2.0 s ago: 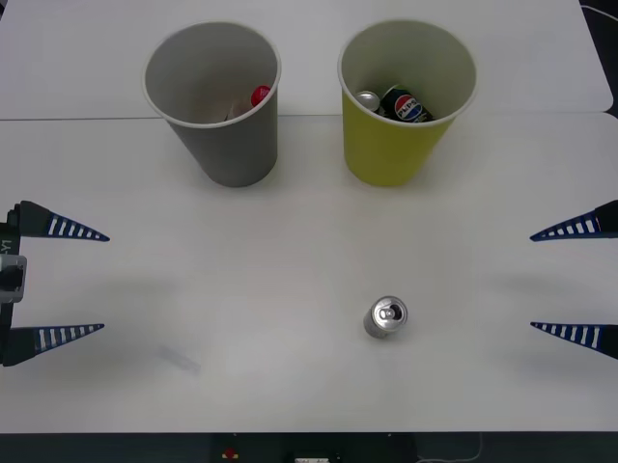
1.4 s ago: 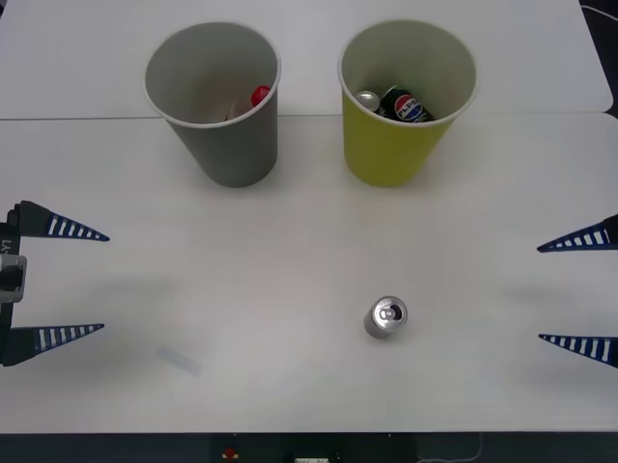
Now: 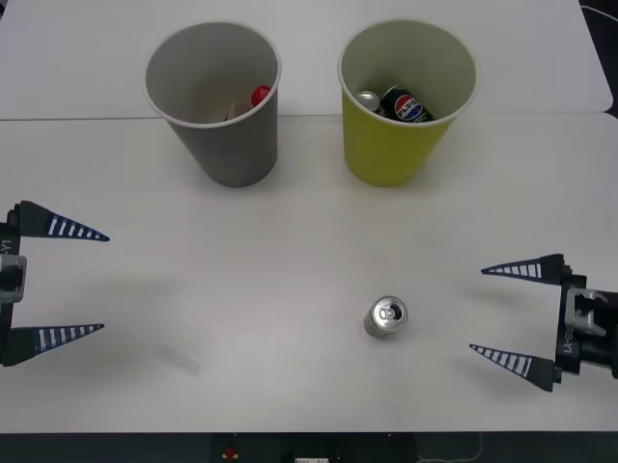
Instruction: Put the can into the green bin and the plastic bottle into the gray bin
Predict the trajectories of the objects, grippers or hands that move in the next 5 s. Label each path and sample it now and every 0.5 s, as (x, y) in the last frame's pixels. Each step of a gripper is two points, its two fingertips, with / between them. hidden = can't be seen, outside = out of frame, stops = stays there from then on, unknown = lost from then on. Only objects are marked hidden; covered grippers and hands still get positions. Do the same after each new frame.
black Pepsi can: (385, 317) (385, 317) (385, 317) (385, 317) (387, 313) (389, 306) (398, 298) (427, 287) (454, 263) (498, 231) (516, 164)
robot's right gripper: (475, 344)/(485, 275) (430, 341)/(444, 277) (393, 336)/(408, 275) (371, 337)/(387, 277) (368, 323)/(378, 289) (372, 305)/(373, 302) (379, 295)/(380, 291) (407, 282)/(409, 279) (431, 253)/(433, 250) (474, 220)/(476, 217) (493, 155)/(496, 153)

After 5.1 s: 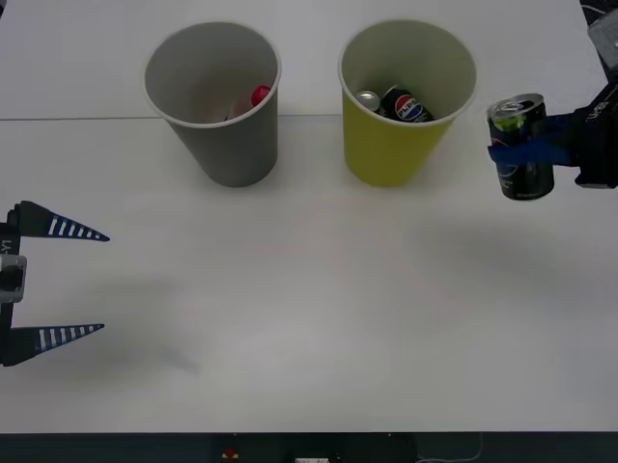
black Pepsi can: (520, 147) (491, 86) (457, 50) (432, 55) (419, 73) (408, 91) (396, 109) stops
robot's right gripper: (496, 139)/(499, 136) (473, 76)/(475, 74) (435, 43)/(438, 41) (414, 44)/(420, 41) (397, 57)/(438, 27) (416, 60)/(452, 23) (449, 160)/(469, 94) (481, 277)/(485, 194) (500, 317)/(496, 232) (510, 327)/(506, 246) (516, 333)/(511, 252)

